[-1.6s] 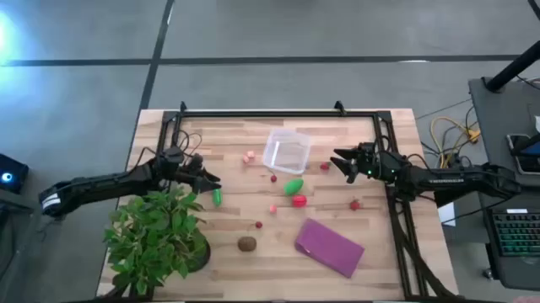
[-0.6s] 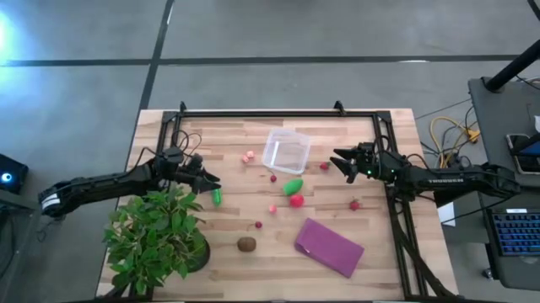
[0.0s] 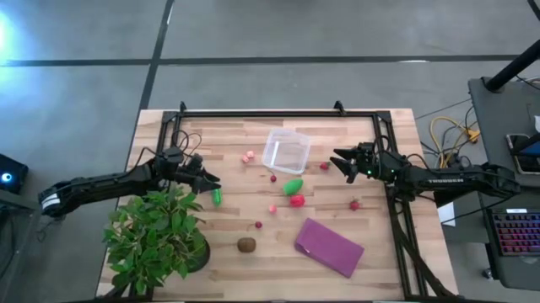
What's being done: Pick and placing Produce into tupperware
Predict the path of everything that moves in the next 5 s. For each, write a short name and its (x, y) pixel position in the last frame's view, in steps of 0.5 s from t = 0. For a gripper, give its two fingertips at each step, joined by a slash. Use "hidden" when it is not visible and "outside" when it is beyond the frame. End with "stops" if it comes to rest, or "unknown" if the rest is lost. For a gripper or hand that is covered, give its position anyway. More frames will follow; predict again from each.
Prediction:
robot's right gripper: (330, 157)/(333, 150) (330, 156)/(333, 151) (353, 145)/(345, 140) (362, 141)/(351, 137) (363, 133)/(354, 130) (329, 156)/(334, 152) (348, 155)/(359, 150) (364, 178)/(376, 176) (360, 191)/(373, 188) (356, 195)/(368, 191) (352, 206)/(365, 202)

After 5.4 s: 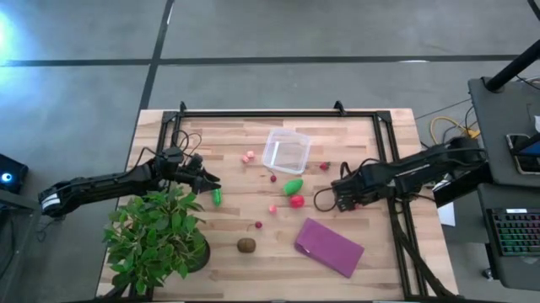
red strawberry: (355, 205) (355, 205) (355, 205) hidden hidden hidden (290, 164) stops
robot's right gripper: (350, 208)/(362, 203) (348, 208)/(359, 204) (348, 207)/(355, 205) (328, 196)/(334, 194) (298, 159)/(304, 156) (288, 158)/(294, 152) (302, 157)/(309, 145) (325, 167)/(327, 155) (325, 170)/(324, 157) (324, 175)/(323, 162) (323, 168)/(323, 159)

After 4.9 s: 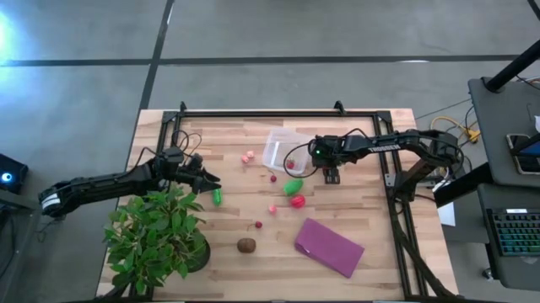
red strawberry: hidden hidden hidden (292, 130) hidden (285, 146) stops
robot's right gripper: (323, 170)/(323, 159) (323, 167)/(323, 160) (316, 156)/(318, 149) (286, 139)/(290, 132) (284, 145)/(289, 138) (263, 140)/(265, 128) (255, 147)/(257, 137) (294, 160)/(295, 149) (309, 191)/(311, 179) (304, 207)/(308, 193) (298, 207)/(301, 191)

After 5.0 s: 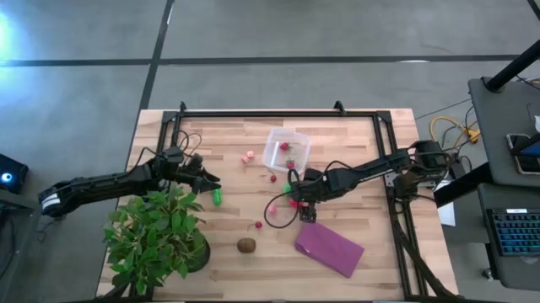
round red tomato: (297, 201) (298, 202) (298, 202) hidden (304, 136) (298, 144) (297, 148) hidden hidden (297, 156) (297, 156)
robot's right gripper: (298, 207)/(301, 191) (295, 210)/(298, 194) (295, 208)/(297, 194) (297, 204)/(299, 190) (295, 145)/(305, 136) (291, 153)/(299, 144) (292, 155)/(300, 144) (292, 170)/(293, 153) (291, 194)/(290, 176) (293, 200)/(291, 183) (293, 202)/(291, 186)

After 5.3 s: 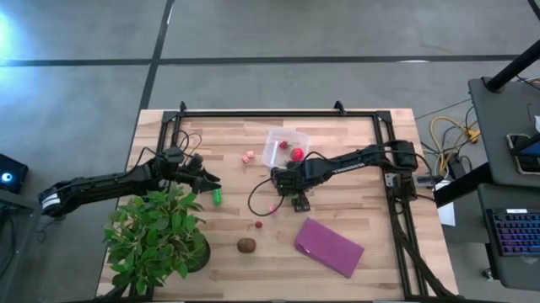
round red tomato: (297, 155) (297, 154) (297, 156) (297, 155) hidden hidden hidden (293, 145) stops
green oval vegetable: (293, 190) hidden hidden (277, 147) hidden hidden hidden (274, 155) stops
robot's right gripper: (293, 199)/(291, 184) (292, 195)/(291, 184) (278, 159)/(282, 148) (278, 155)/(281, 144) (277, 167)/(277, 150) (268, 179)/(276, 170) (263, 188)/(275, 186) (265, 187)/(278, 187) (268, 176)/(279, 179) (268, 178)/(277, 180) (269, 177)/(274, 178)

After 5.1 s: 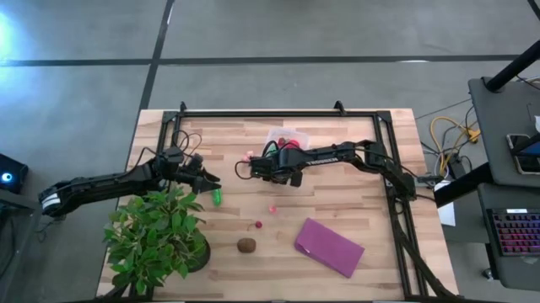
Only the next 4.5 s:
robot's right gripper: (269, 177)/(274, 178) (268, 180)/(272, 181) (284, 153)/(288, 153) (281, 156)/(292, 153) (284, 200)/(290, 189) (276, 222)/(275, 211) (273, 218)/(271, 208) (272, 215)/(271, 205) stops

